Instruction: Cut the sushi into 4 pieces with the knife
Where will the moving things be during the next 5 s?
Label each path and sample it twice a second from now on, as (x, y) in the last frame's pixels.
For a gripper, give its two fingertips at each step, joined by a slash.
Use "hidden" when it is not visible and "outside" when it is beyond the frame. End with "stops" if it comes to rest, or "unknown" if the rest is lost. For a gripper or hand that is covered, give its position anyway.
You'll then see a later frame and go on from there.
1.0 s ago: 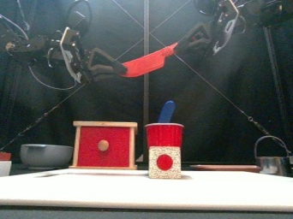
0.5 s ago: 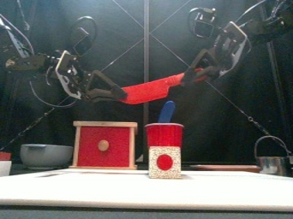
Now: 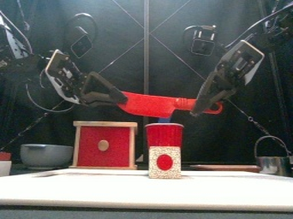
red plastic knife: (165, 105) (168, 124) (170, 132) (171, 146) (173, 157) (173, 157) (171, 140) (172, 127) (176, 132) (178, 146) (180, 160)
left gripper: (127, 101)/(125, 98) (127, 123)/(125, 121) (128, 132)/(126, 130) (127, 149)/(126, 146) (128, 161)/(127, 158) (131, 163)/(130, 160) (130, 144)/(128, 141) (127, 131)/(126, 127) (129, 134)/(128, 131) (130, 148)/(129, 144) (131, 164)/(130, 160)
right gripper: (195, 115)/(191, 113) (202, 129)/(198, 127) (204, 139)/(200, 136) (207, 151)/(202, 148) (210, 164)/(205, 161) (206, 164)/(202, 161) (203, 147)/(199, 145) (208, 133)/(203, 130) (214, 141)/(208, 138) (217, 156)/(212, 153) (221, 171)/(215, 168)

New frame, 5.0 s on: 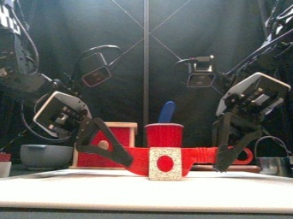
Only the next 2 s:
red plastic knife: (180, 160) (181, 159) (178, 141) (178, 124) (179, 133)
left gripper: (131, 164)/(130, 160) (133, 163)/(132, 160) (131, 146)/(129, 142) (128, 125)/(127, 122) (128, 134)/(127, 131)
right gripper: (221, 171)/(215, 168) (220, 167)/(214, 164) (216, 148)/(211, 144) (218, 132)/(212, 130) (220, 143)/(214, 140)

